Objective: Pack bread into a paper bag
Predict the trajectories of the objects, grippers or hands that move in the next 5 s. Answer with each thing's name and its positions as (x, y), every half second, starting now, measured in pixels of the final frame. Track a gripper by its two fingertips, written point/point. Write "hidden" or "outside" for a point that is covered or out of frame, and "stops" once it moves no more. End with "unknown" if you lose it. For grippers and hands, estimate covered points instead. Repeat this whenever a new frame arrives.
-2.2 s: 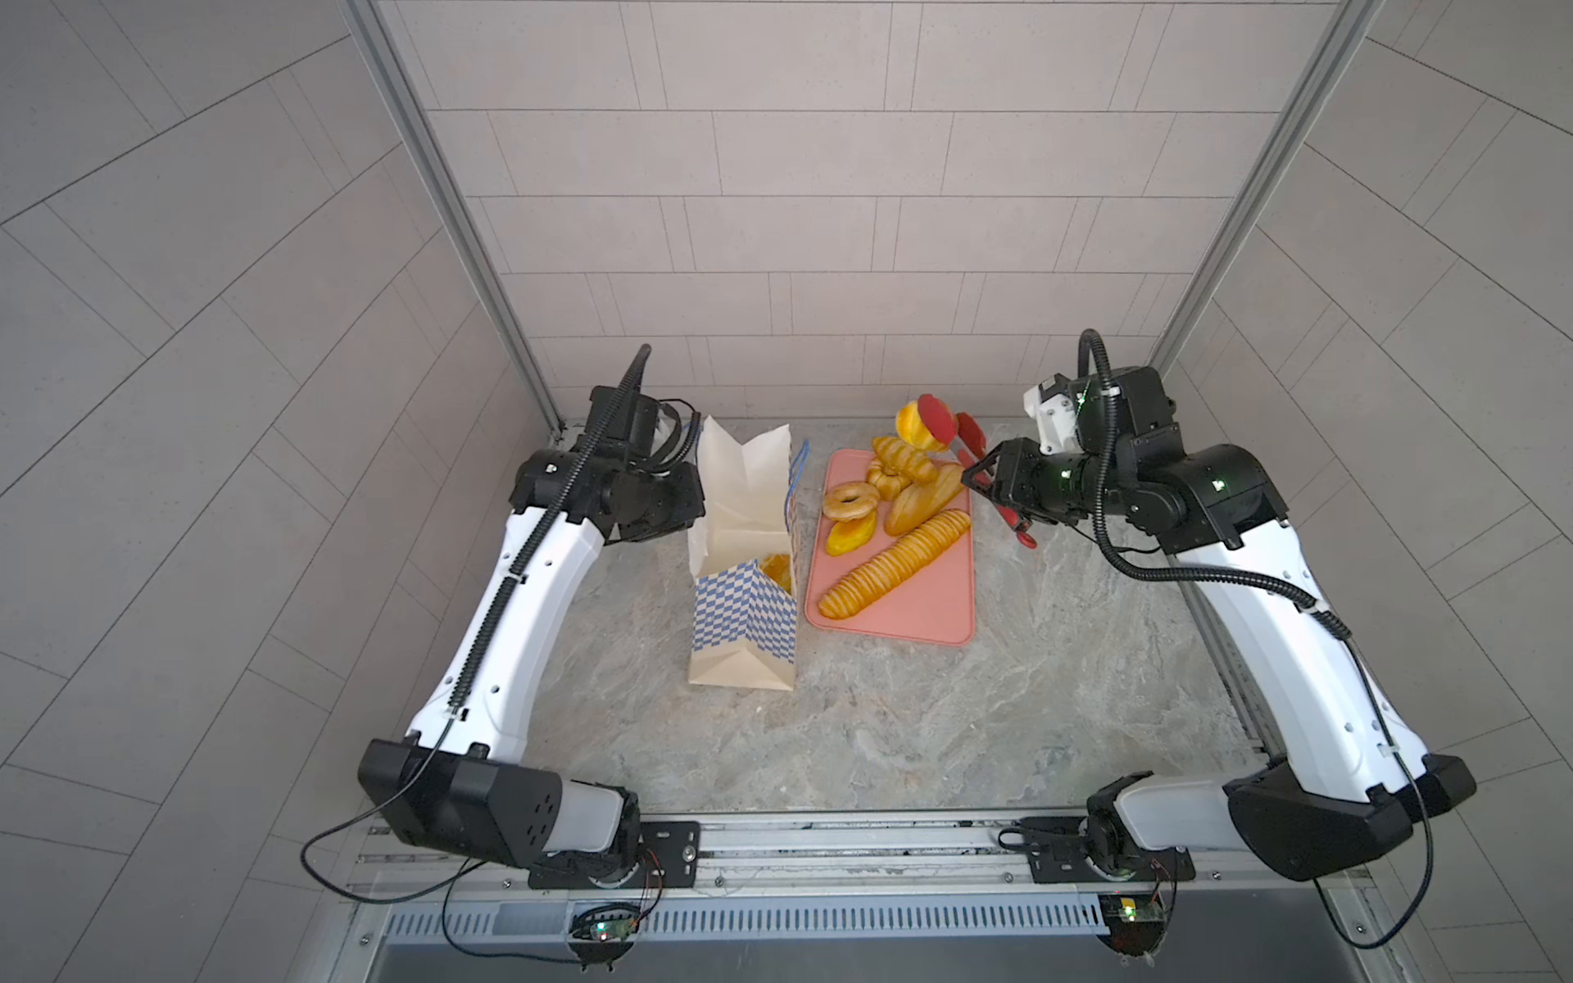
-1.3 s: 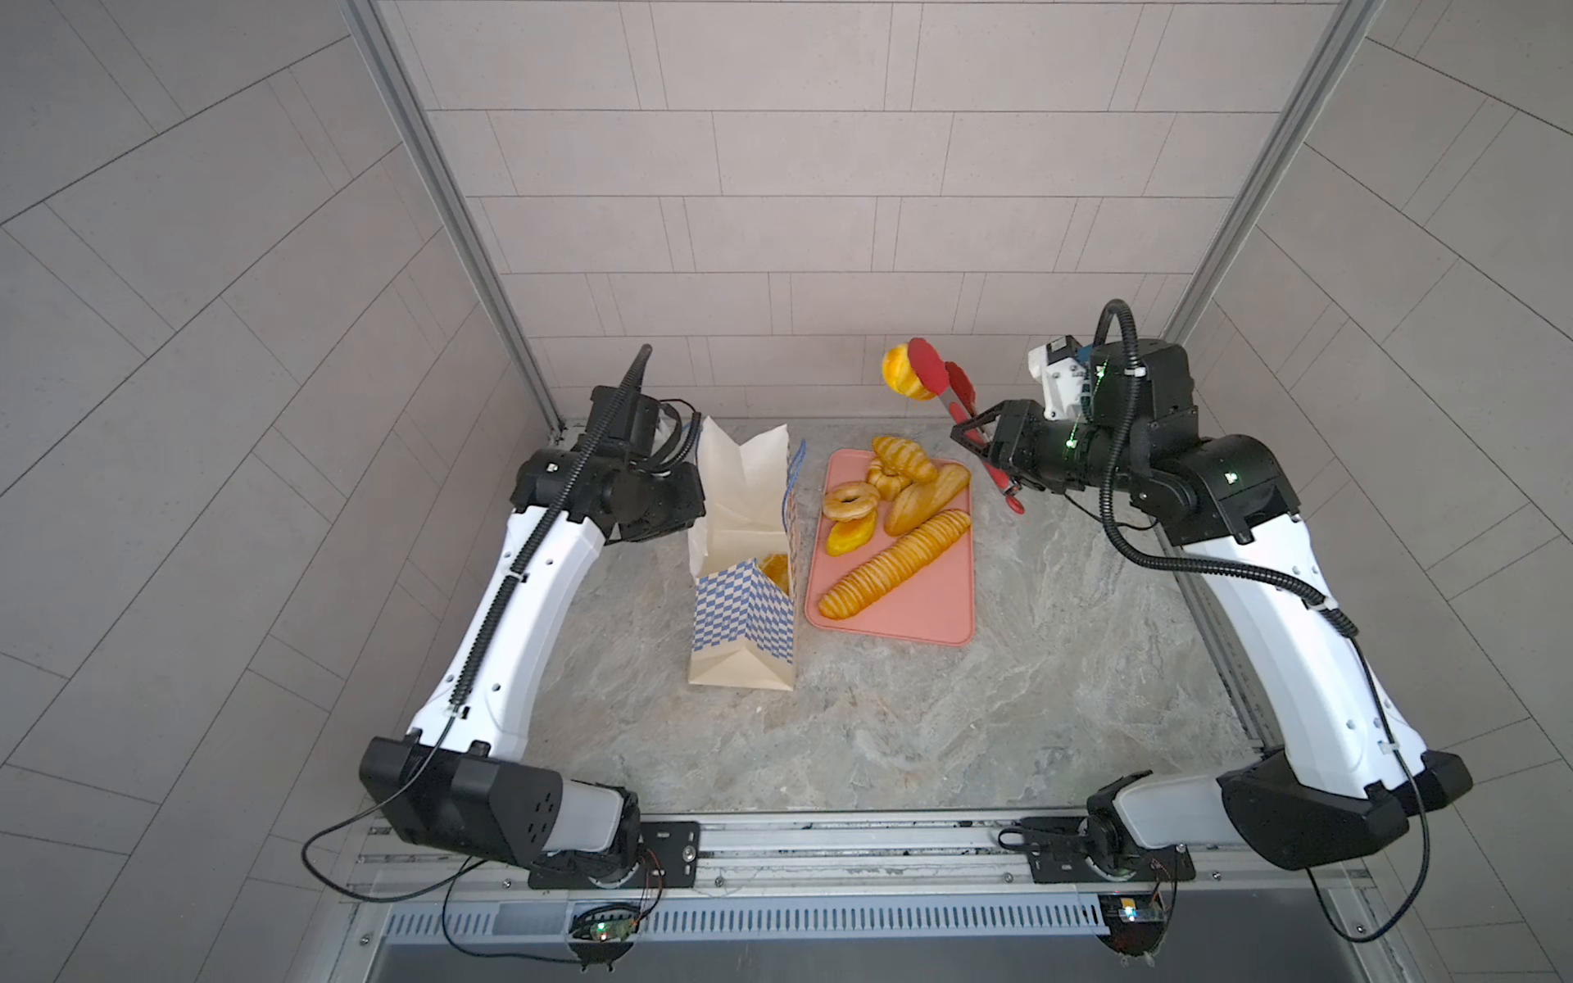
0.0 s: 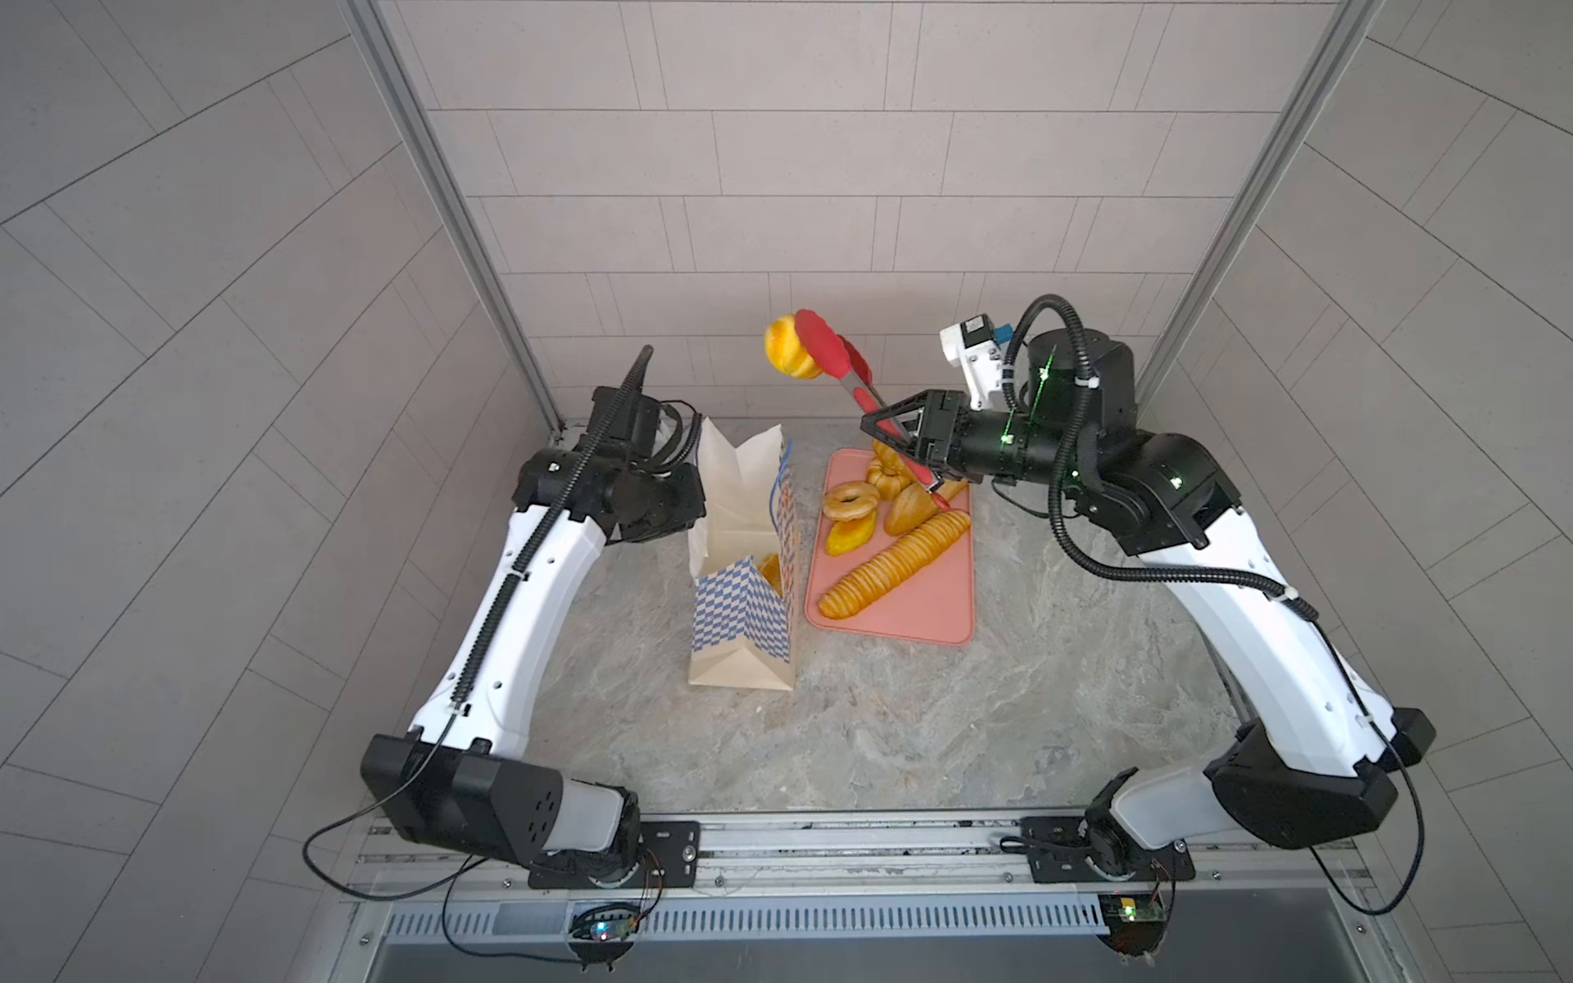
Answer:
red tongs: (868, 398) (849, 432) (846, 470) (841, 487) (836, 491) (855, 476) (907, 448) (980, 450) (990, 484) (994, 501) (1001, 492)
small yellow bun: (796, 347) (777, 388) (773, 437) hidden hidden hidden hidden hidden hidden hidden hidden
right gripper: (863, 425)/(882, 415) (843, 457)/(864, 447) (840, 493)/(859, 480) (834, 508)/(854, 494) (830, 511)/(851, 496) (849, 496)/(869, 482) (897, 469)/(919, 457) (968, 466)/(992, 453) (978, 496)/(999, 481) (983, 511)/(1002, 496) (990, 500)/(1010, 487)

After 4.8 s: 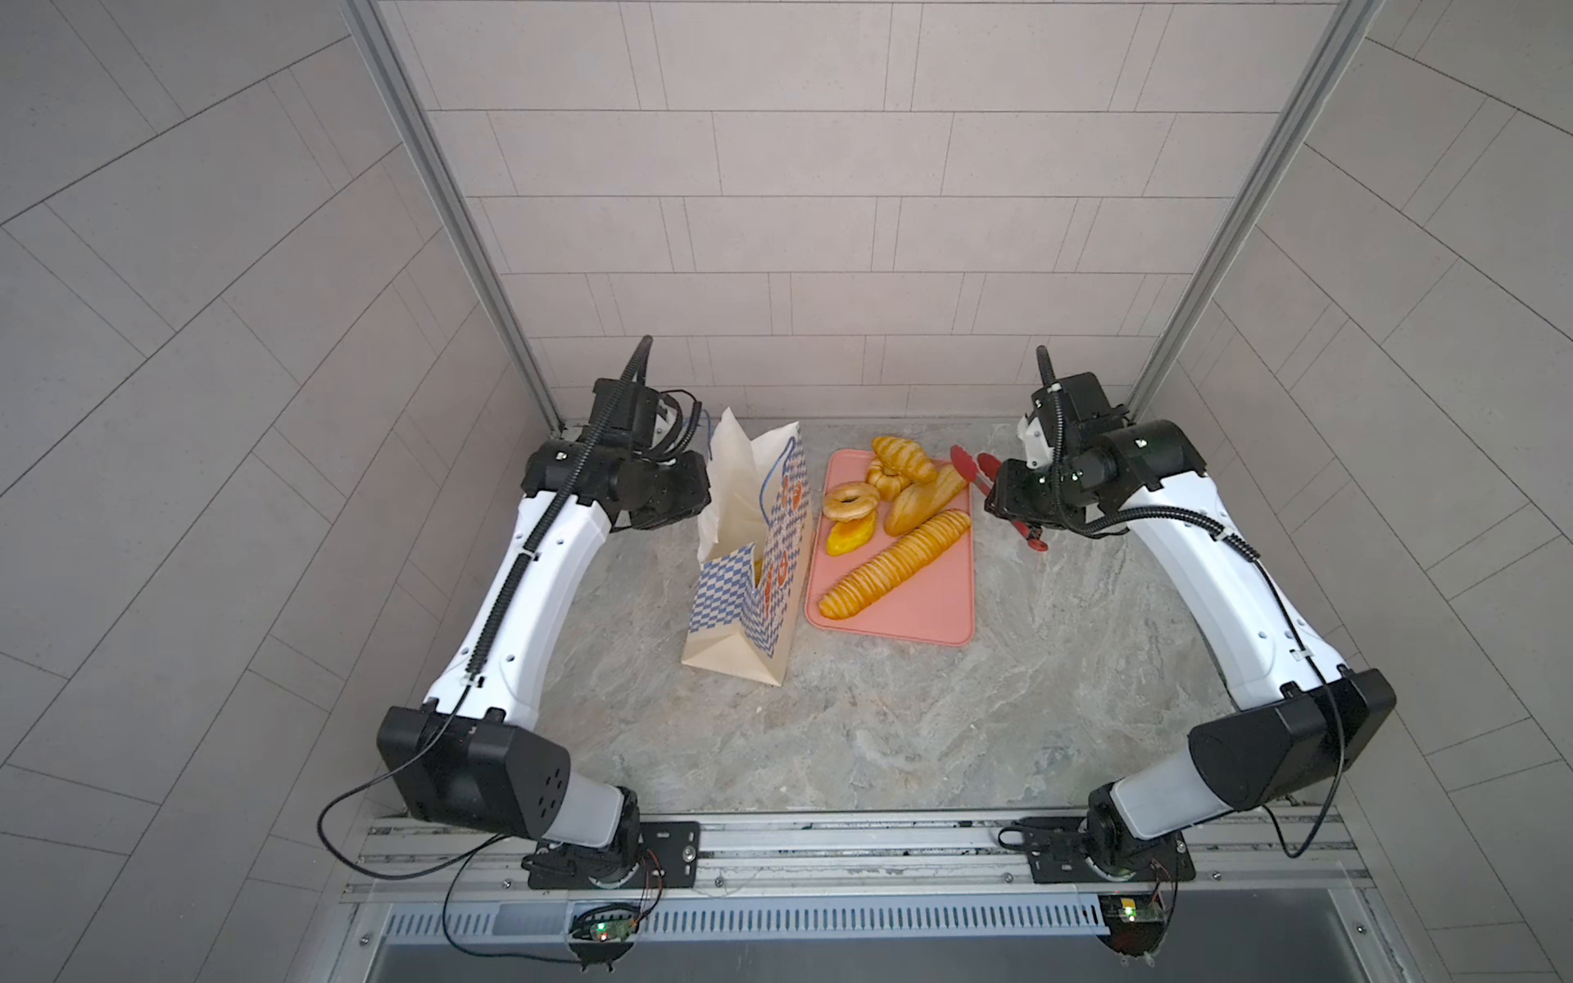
red tongs: (998, 494) (1005, 489) (1001, 491) (980, 480) (955, 477) (945, 476) (936, 473) (934, 474) (939, 477) (953, 452) (951, 452)
striped croissant: (904, 457) (904, 457) (904, 457) (904, 457) (904, 457) (904, 457) (904, 457) (904, 455) (911, 455) (916, 416) (910, 401)
right gripper: (988, 504)/(1008, 489) (993, 496)/(1013, 484) (988, 496)/(1006, 484) (970, 485)/(987, 473) (950, 484)/(965, 472) (940, 484)/(955, 469) (931, 480)/(946, 465) (929, 479)/(941, 467) (934, 479)/(946, 469) (946, 459)/(960, 446) (942, 464)/(961, 452)

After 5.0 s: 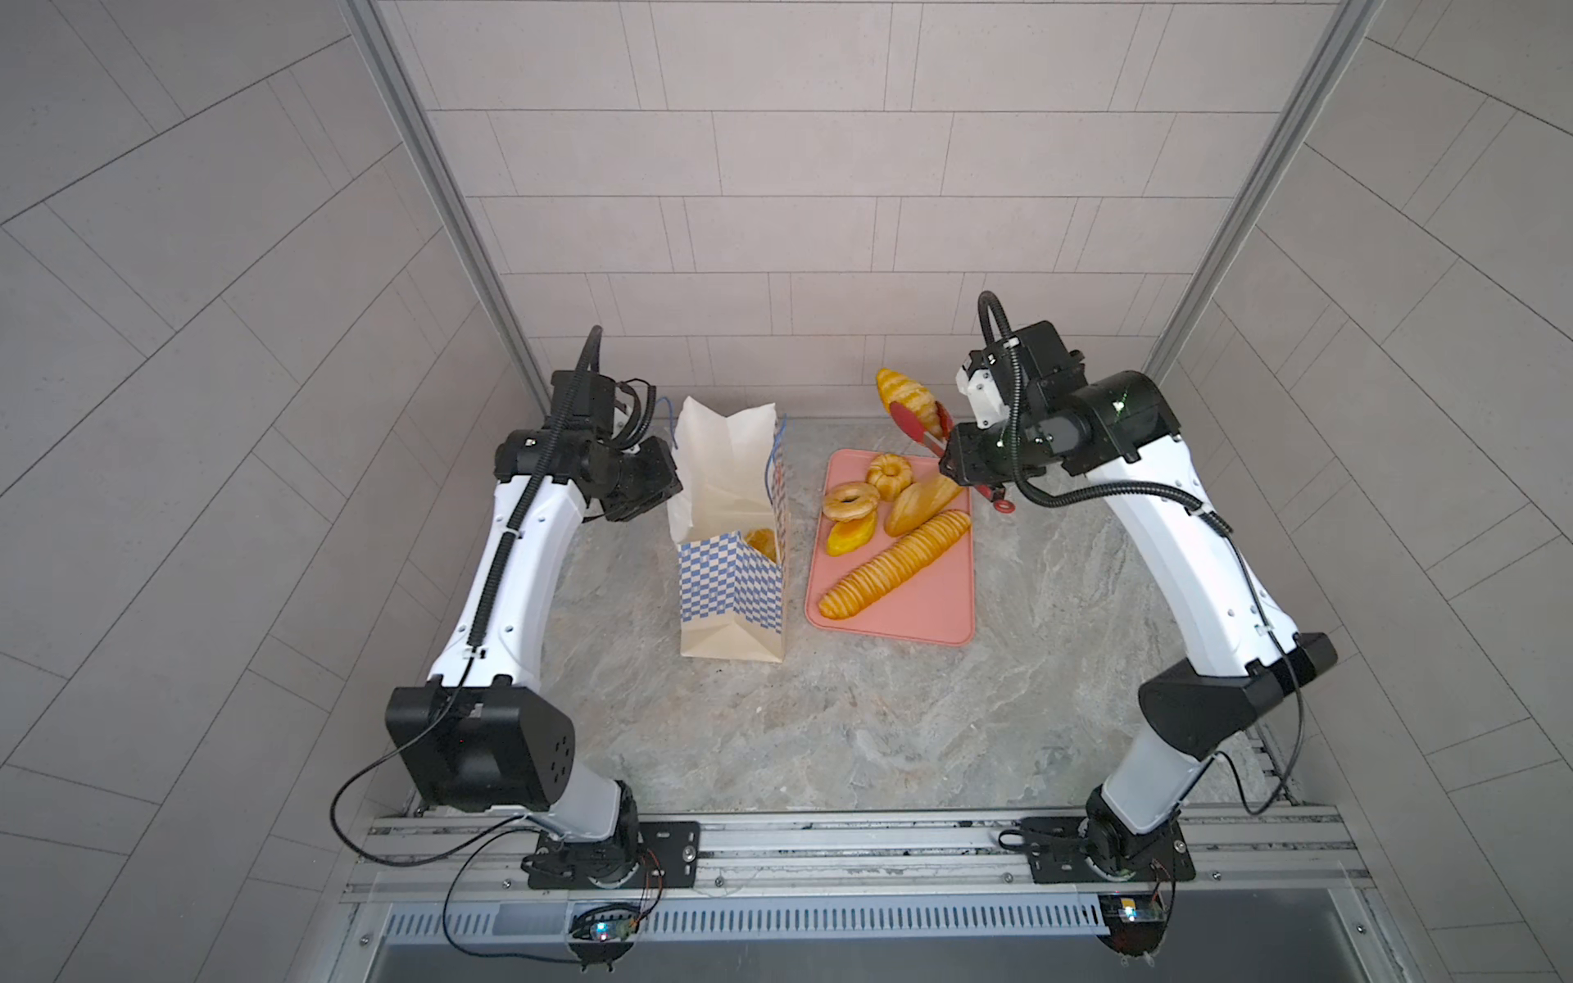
red tongs: (951, 452) (904, 449) (823, 462) (785, 482) (778, 500) (773, 503) (777, 496) (816, 465) (988, 464) (987, 493) (986, 521)
striped croissant: (909, 401) (860, 377) (775, 380) (742, 408) (735, 440) (736, 478) (762, 538) (752, 543) (742, 543) (752, 546) (762, 548)
right gripper: (941, 464)/(961, 452) (895, 469)/(917, 454) (818, 487)/(840, 472) (781, 508)/(803, 493) (773, 524)/(796, 508) (768, 526)/(793, 509) (769, 521)/(796, 504) (809, 489)/(835, 472) (973, 484)/(1002, 467) (976, 506)/(999, 488) (978, 528)/(995, 509)

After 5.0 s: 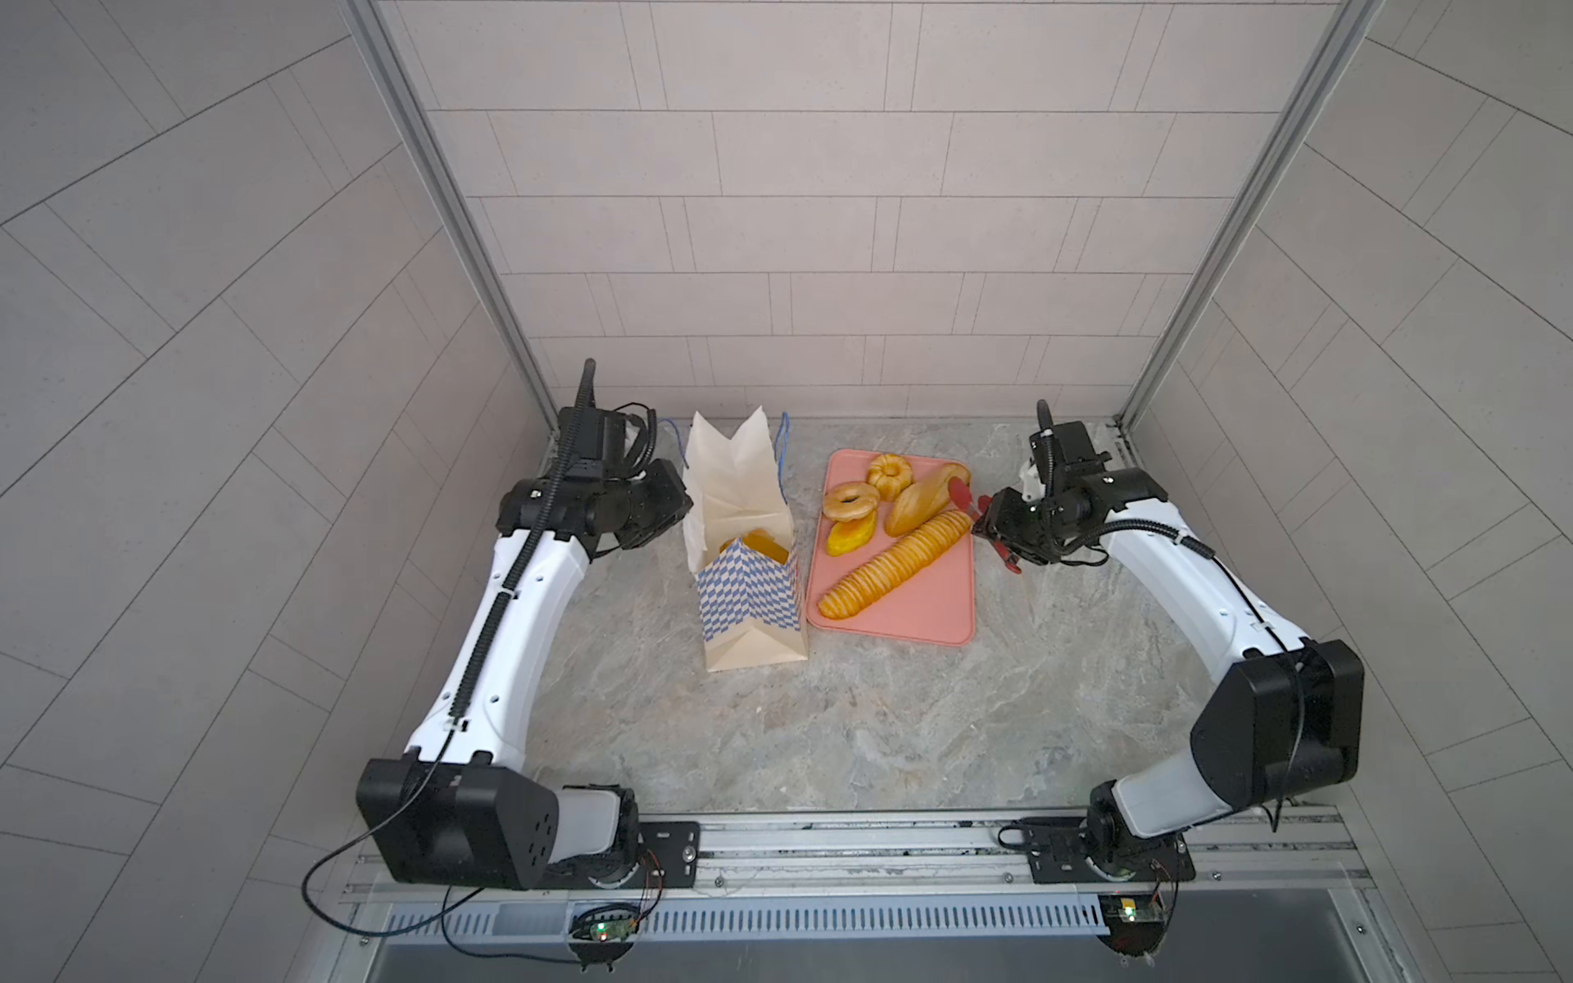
red tongs: (986, 521) (979, 504) (974, 501) (967, 495) (962, 494) (963, 494) (979, 492) (1003, 488) (1031, 482) (1022, 455) (991, 413)
oval bread loaf: (924, 499) (924, 499) (924, 499) (924, 499) (924, 499) (926, 497) (940, 491) (962, 479) (987, 462) (974, 422) (932, 366)
right gripper: (978, 528)/(995, 509) (969, 507)/(989, 494) (964, 506)/(982, 491) (960, 500)/(979, 486) (957, 497)/(974, 484) (958, 496)/(973, 484) (972, 495)/(987, 484) (994, 493)/(1011, 483) (1019, 492)/(1041, 482) (1011, 471)/(1033, 461) (983, 440)/(1005, 428)

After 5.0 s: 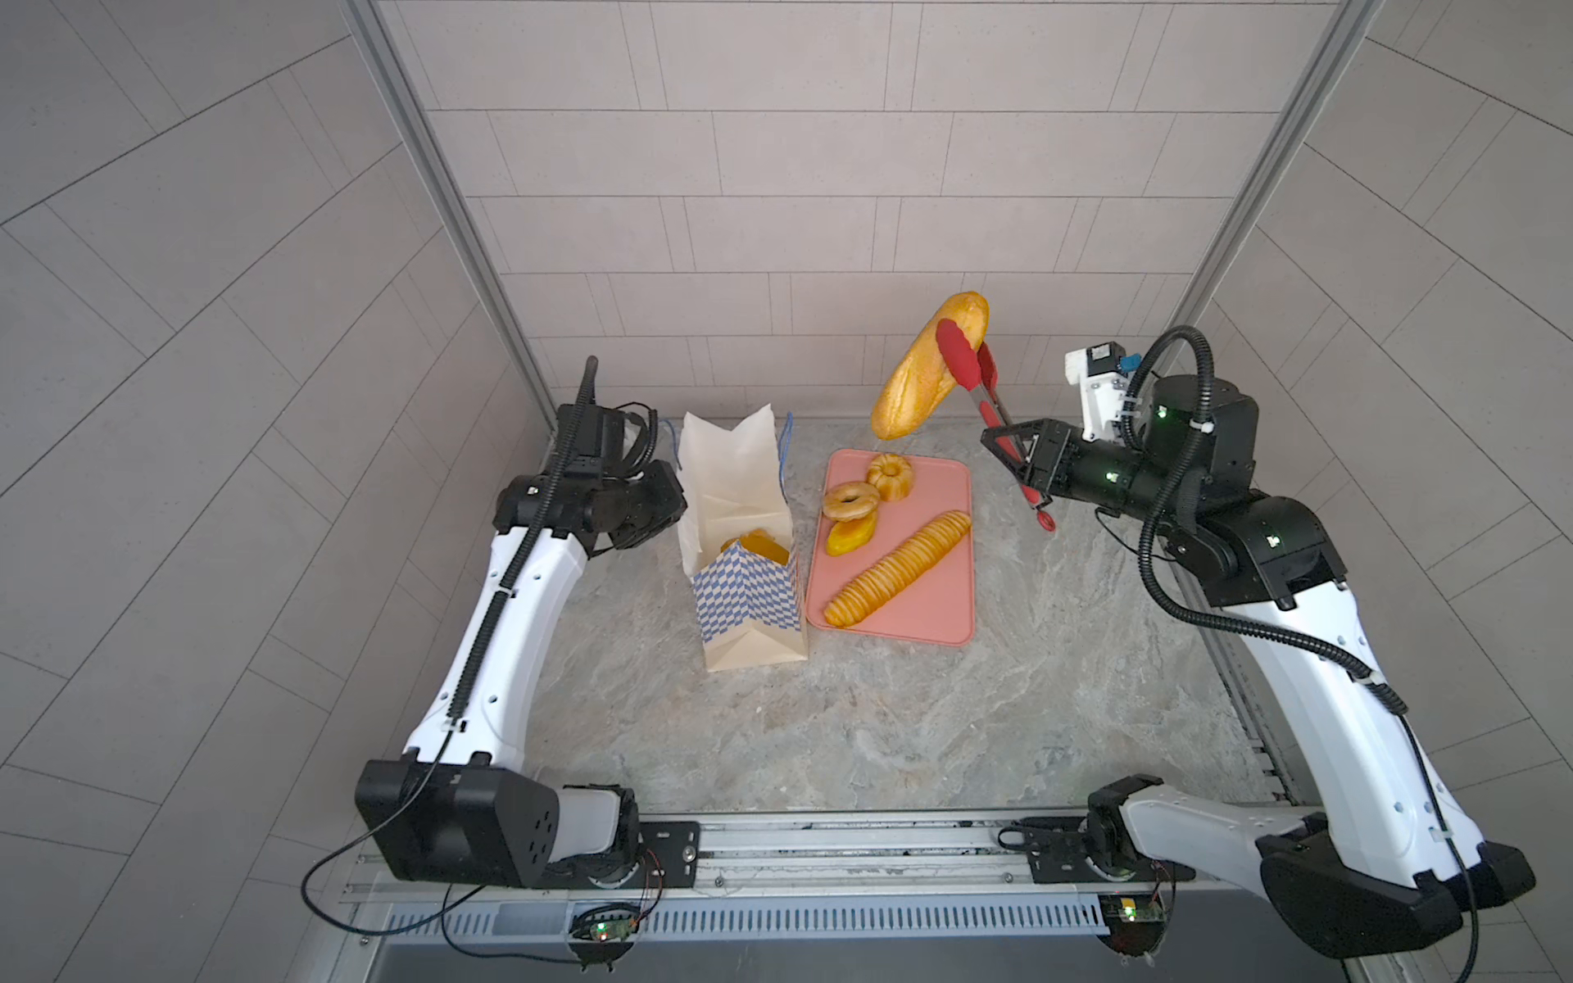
red tongs: (991, 413) (929, 397) (861, 418) (826, 457) (820, 484) (836, 481) (881, 449) (932, 426) (985, 454) (987, 486) (966, 493)
oval bread loaf: (932, 366) (856, 348) (786, 373) (762, 420) (758, 465) (753, 505) (755, 528) (757, 546) stops
right gripper: (983, 440)/(1005, 428) (924, 429)/(946, 419) (859, 450)/(882, 439) (831, 487)/(853, 474) (823, 515)/(848, 496) (835, 510)/(866, 488) (876, 478)/(912, 460) (923, 454)/(961, 439) (970, 473)/(1002, 459) (974, 499)/(999, 485) (957, 503)/(978, 491)

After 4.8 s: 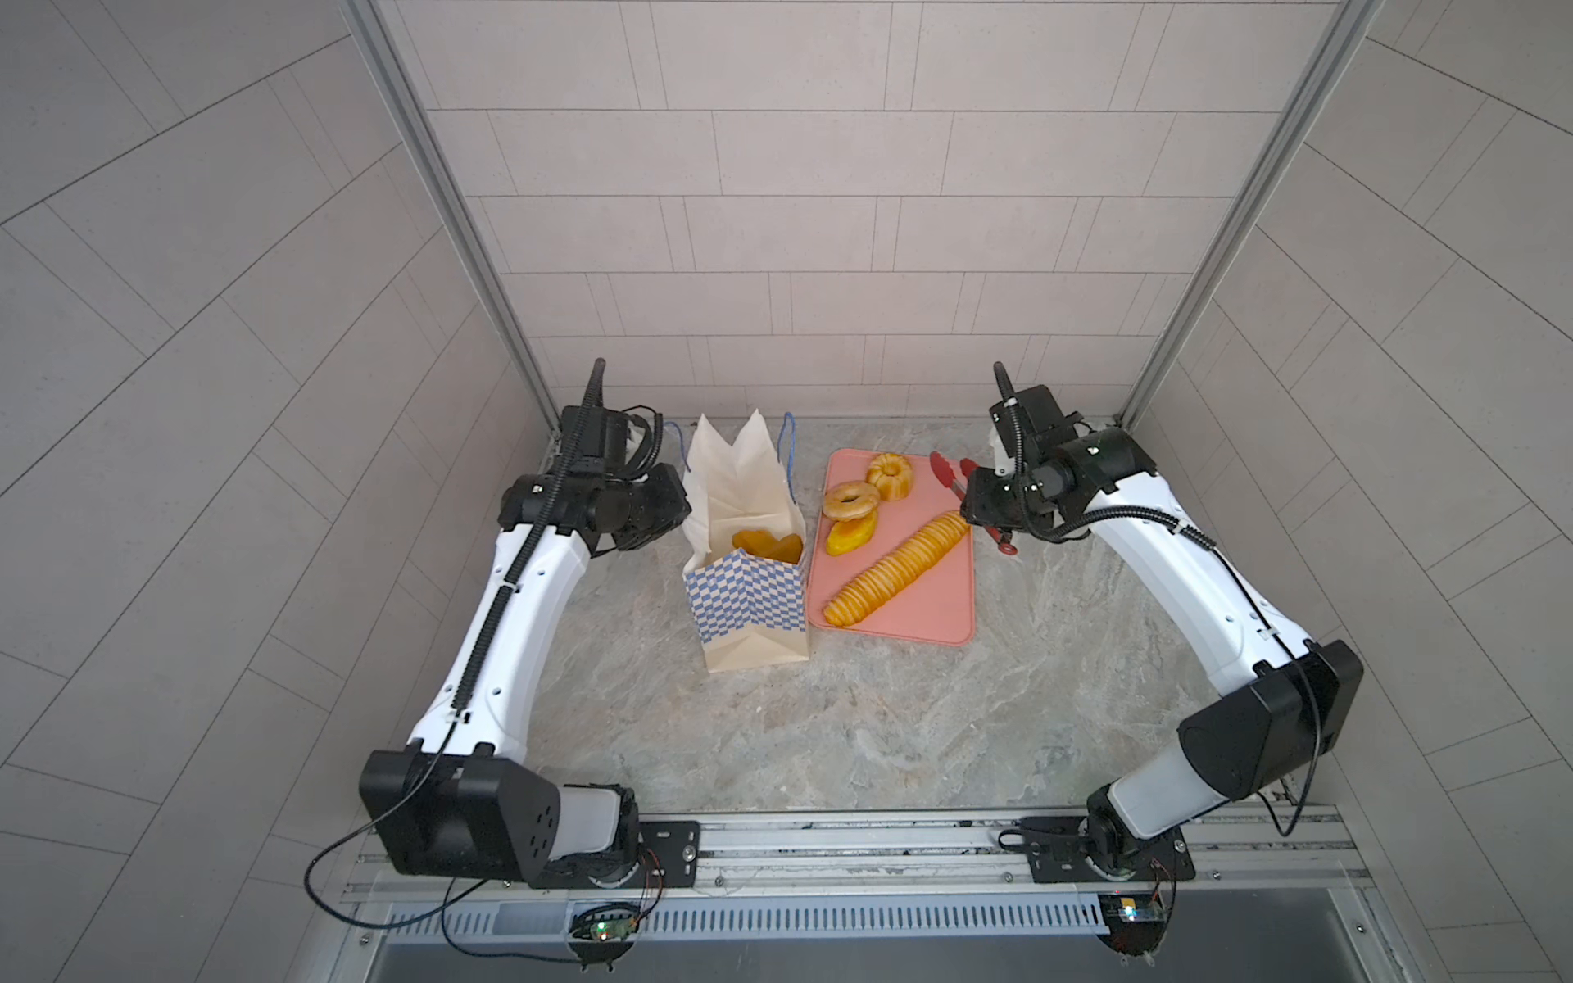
red tongs: (973, 496) (955, 488) (936, 479) (930, 481) (924, 483) (919, 484) (936, 487) (969, 474) (984, 448) (963, 425) (903, 418)
ridged ring-shaped bread: (890, 474) (890, 474) (890, 474) (891, 475) (891, 476) (895, 477) (912, 484) (928, 451) (928, 405) (892, 368) (817, 354)
right gripper: (963, 506)/(986, 494) (946, 498)/(967, 485) (929, 489)/(949, 477) (925, 489)/(943, 478) (920, 489)/(938, 479) (917, 489)/(934, 479) (932, 494)/(946, 484) (960, 484)/(979, 474) (972, 464)/(993, 452) (953, 446)/(975, 433) (898, 444)/(921, 431)

